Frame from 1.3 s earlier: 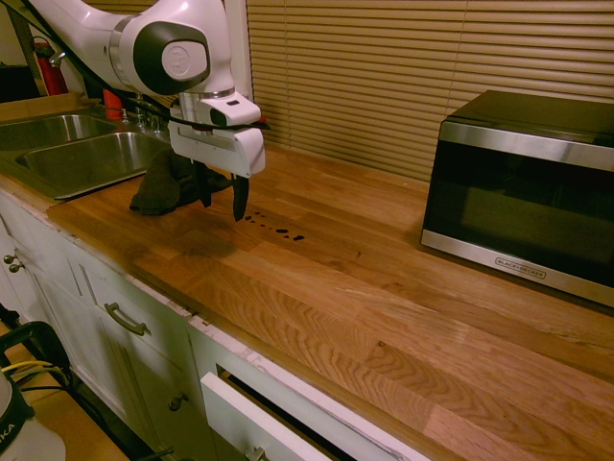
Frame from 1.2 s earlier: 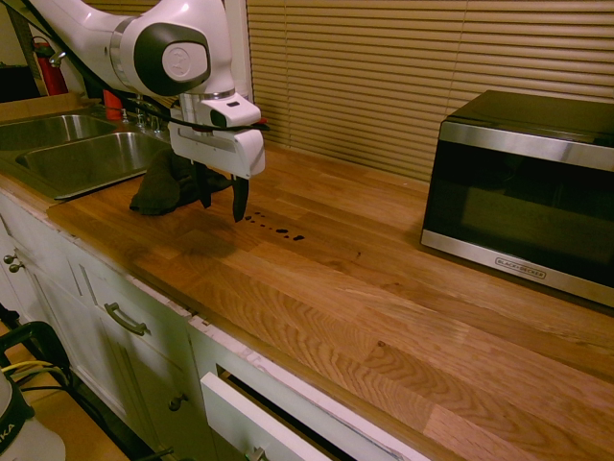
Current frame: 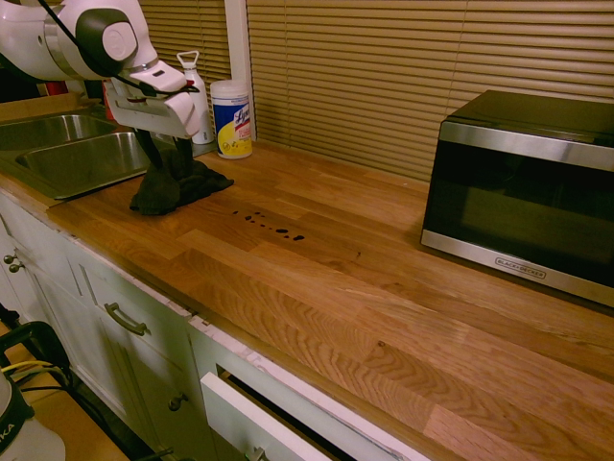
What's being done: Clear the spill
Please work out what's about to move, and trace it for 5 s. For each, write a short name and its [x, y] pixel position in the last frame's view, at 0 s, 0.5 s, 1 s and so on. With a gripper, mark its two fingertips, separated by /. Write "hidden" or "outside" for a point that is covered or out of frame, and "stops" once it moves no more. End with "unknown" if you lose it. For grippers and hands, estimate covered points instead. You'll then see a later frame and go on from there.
dark cloth: [178, 184] [178, 184] [178, 184] [178, 184] [179, 185] [187, 185] [204, 188] [232, 194] [261, 202] [279, 211] [298, 224]
gripper: [187, 169]/[159, 162] [166, 156]/[140, 151] [182, 166]/[160, 163] [192, 173]/[172, 170] [192, 175]/[178, 172] [203, 175]/[198, 174] [224, 179]/[220, 177] [253, 185]/[249, 183] [285, 193]/[280, 191] [304, 207]/[299, 204] [336, 227]/[330, 223]

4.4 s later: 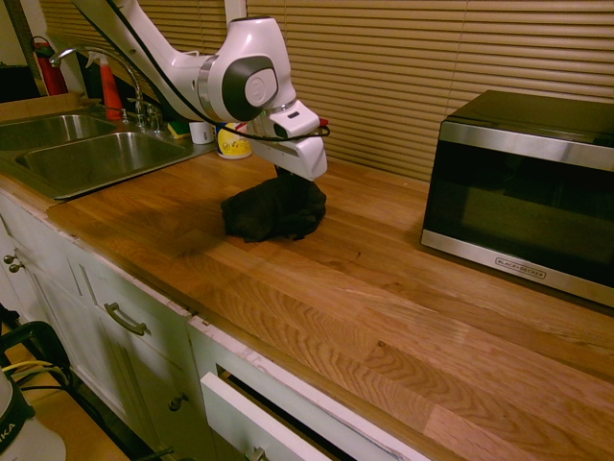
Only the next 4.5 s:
dark cloth: [275, 208] [294, 221] [306, 231] [273, 217] [241, 206] [214, 196] [197, 188] [187, 183] stops
gripper: [299, 203]/[294, 201] [330, 224]/[325, 220] [329, 222]/[323, 218] [283, 201]/[278, 199] [240, 192]/[235, 190] [214, 185]/[209, 183] [193, 176]/[189, 175] [186, 173]/[182, 172] [183, 172]/[177, 171] [179, 155]/[163, 153]

